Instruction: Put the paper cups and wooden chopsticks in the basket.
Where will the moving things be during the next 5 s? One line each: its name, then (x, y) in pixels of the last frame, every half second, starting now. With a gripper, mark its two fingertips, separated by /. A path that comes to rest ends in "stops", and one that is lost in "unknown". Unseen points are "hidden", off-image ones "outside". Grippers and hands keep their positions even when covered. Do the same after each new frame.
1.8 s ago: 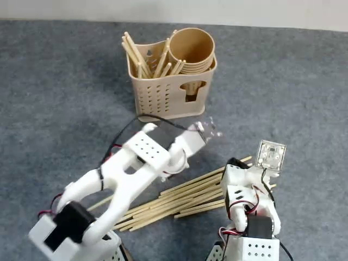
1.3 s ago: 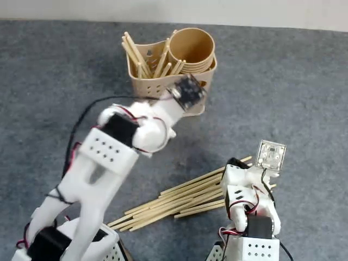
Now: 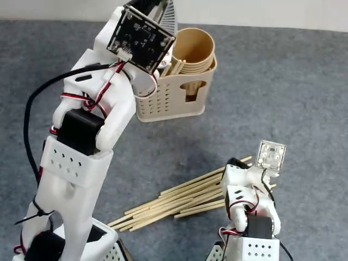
wooden chopstick: (156, 28) (154, 32) (152, 36) (154, 62) (156, 83) stops
wooden chopstick: (206, 181) (206, 181) (206, 181) (206, 181) (206, 181) (206, 181) (206, 181) (206, 181) (206, 181) (204, 177) (202, 173)
left gripper: (161, 0)/(167, 1) (158, 2)/(165, 4) (156, 5)/(162, 7) (148, 18)/(160, 20) (143, 36)/(160, 40) (149, 79)/(165, 86) (149, 135)/(161, 144) (159, 174)/(167, 184) (165, 186)/(171, 196) (164, 189)/(169, 196) (162, 189)/(166, 194)

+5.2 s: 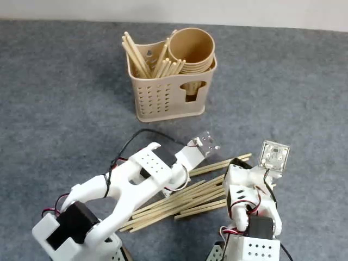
wooden chopstick: hidden hidden hidden hidden hidden hidden (140, 42) (149, 33) (154, 54) (158, 80) (158, 80)
left gripper: (162, 189)/(164, 194) (161, 189)/(163, 192) (150, 172)/(152, 176) (148, 164)/(151, 167) (143, 122)/(147, 124) (138, 79)/(143, 81) (137, 40)/(143, 41) (149, 22)/(155, 23) (149, 25)/(159, 27) (141, 38)/(158, 41) (142, 65)/(159, 70)

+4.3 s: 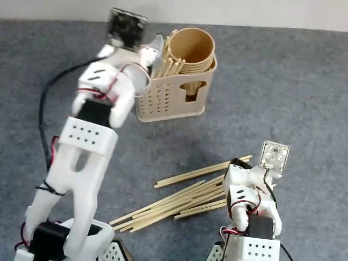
wooden chopstick: (204, 169) (204, 169) (204, 169) (204, 169) (204, 169) (204, 169) (203, 169) (203, 169) (203, 169) (194, 156) (190, 152)
wooden chopstick: (202, 173) (202, 173) (202, 173) (202, 173) (202, 173) (202, 173) (202, 173) (202, 173) (202, 173) (194, 160) (192, 157)
left gripper: (144, 30)/(160, 33) (137, 48)/(155, 52) (150, 90)/(165, 96) (163, 132)/(175, 140) (169, 164)/(178, 174) (166, 177)/(173, 186) (168, 178)/(173, 186) (164, 173)/(169, 180) (167, 177)/(172, 185) (169, 172)/(173, 177) (167, 170)/(171, 175)

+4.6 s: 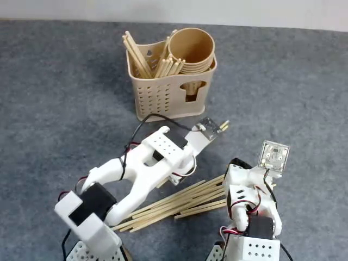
wooden chopstick: (191, 152) (190, 152) (189, 151) (189, 151) (189, 151) hidden hidden hidden (166, 76) (146, 48) (141, 37)
left gripper: (170, 171)/(173, 175) (167, 169)/(171, 175) (164, 168)/(169, 175) (167, 164)/(173, 172) (172, 161)/(177, 167) (172, 159)/(175, 163) (165, 151)/(169, 154) (168, 115)/(173, 118) (162, 79)/(168, 81) (143, 44)/(149, 45) (139, 29)/(145, 29)

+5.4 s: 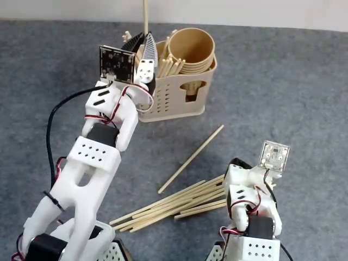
wooden chopstick: (146, 44) (139, 82) stops
wooden chopstick: (191, 159) (191, 159) (191, 159) (191, 159) (191, 159) (191, 159) (191, 159) (193, 160) hidden hidden (183, 124)
left gripper: (143, 33)/(150, 32) (146, 41)/(158, 42) (160, 77)/(172, 81) (175, 114)/(185, 121) (175, 144)/(184, 151) (177, 156)/(184, 163) (182, 159)/(189, 166) (186, 163)/(189, 167) (183, 163)/(186, 166) (178, 157)/(181, 160) (181, 127)/(185, 130)

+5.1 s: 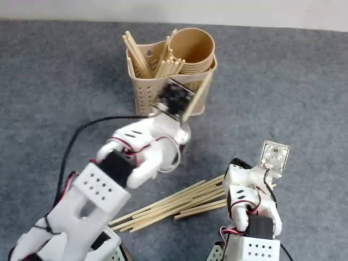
wooden chopstick: (183, 124) (157, 66) (134, 30) (146, 31) (151, 38) (148, 73) stops
left gripper: (181, 121)/(186, 124) (154, 63)/(160, 63) (132, 24)/(138, 26) (144, 21)/(151, 23) (147, 24)/(155, 25) (135, 28)/(148, 28) (134, 30)/(146, 30) (128, 69)/(140, 69) (127, 99)/(138, 99) (129, 109)/(139, 110) (129, 110)/(139, 111)
right gripper: (246, 187)/(252, 188) (246, 187)/(252, 188) (246, 187)/(252, 188) (246, 187)/(252, 188) (246, 187)/(252, 188) (246, 187)/(252, 188) (246, 187)/(252, 188) (246, 187)/(252, 188) (246, 188)/(252, 190) (250, 195)/(256, 197) (256, 196)/(262, 198)

